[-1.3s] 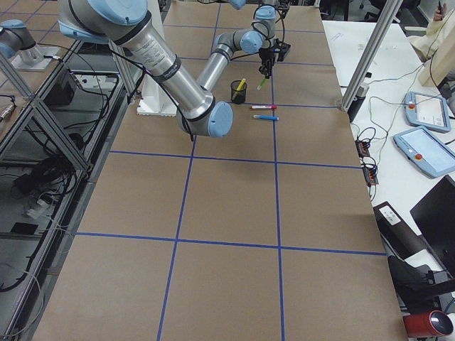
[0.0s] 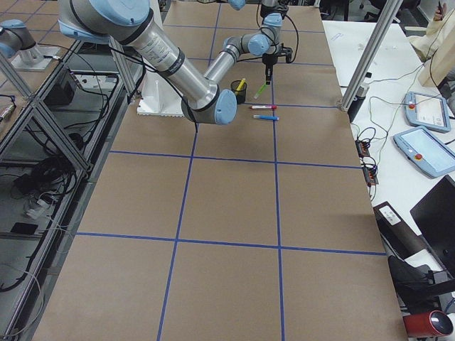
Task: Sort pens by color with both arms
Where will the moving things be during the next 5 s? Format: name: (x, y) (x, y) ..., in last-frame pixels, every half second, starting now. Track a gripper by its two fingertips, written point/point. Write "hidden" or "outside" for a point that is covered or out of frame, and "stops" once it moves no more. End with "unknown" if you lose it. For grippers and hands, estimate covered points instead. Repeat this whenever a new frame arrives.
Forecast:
green marker pen: (260, 90) (261, 94) (262, 97) (264, 101) stops
robot's left gripper: (263, 39)/(262, 42) (263, 39)/(262, 42) (263, 39)/(262, 41) (263, 40)/(262, 42) (262, 49)/(262, 52) (257, 55)/(259, 58) (250, 62)/(256, 67) (242, 72)/(249, 77) (243, 75)/(249, 81) stops
robot's right gripper: (268, 83)/(268, 85) (264, 86)/(263, 88) (263, 85)/(263, 89) (269, 81)/(270, 92) (273, 93)/(276, 105) (271, 101)/(276, 114) (270, 106)/(277, 119) (271, 110)/(279, 124) stops

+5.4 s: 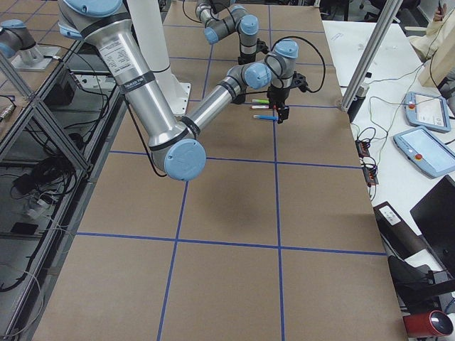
yellow marker pen: hidden hidden hidden hidden hidden hidden (240, 68) (248, 66) (255, 63) hidden hidden
robot's left gripper: (244, 76)/(250, 82) (241, 78)/(246, 85) (240, 80)/(245, 85) (241, 81)/(244, 84) (242, 81)/(243, 83) (240, 77)/(242, 79) (241, 66)/(243, 67) (251, 57)/(253, 58) (267, 59)/(268, 61) (276, 62)/(277, 64) (276, 69)/(277, 71)

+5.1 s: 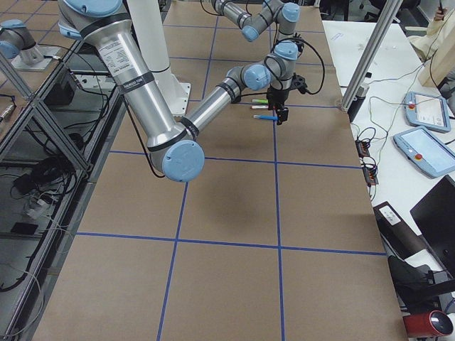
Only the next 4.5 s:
robot's left gripper: (276, 70)/(276, 72) (270, 77)/(271, 79) (267, 81)/(267, 84) (265, 82)/(266, 86) (271, 71)/(272, 79) (281, 44)/(281, 52) (288, 19)/(285, 26) outside/(286, 3) outside outside
robot's right gripper: (270, 111)/(279, 124) (271, 111)/(279, 125) (271, 111)/(279, 125) (272, 111)/(280, 125) (276, 113)/(283, 128) (291, 128)/(299, 144) (300, 146)/(310, 164) (300, 163)/(311, 183) (302, 168)/(312, 188) (301, 171)/(310, 191)

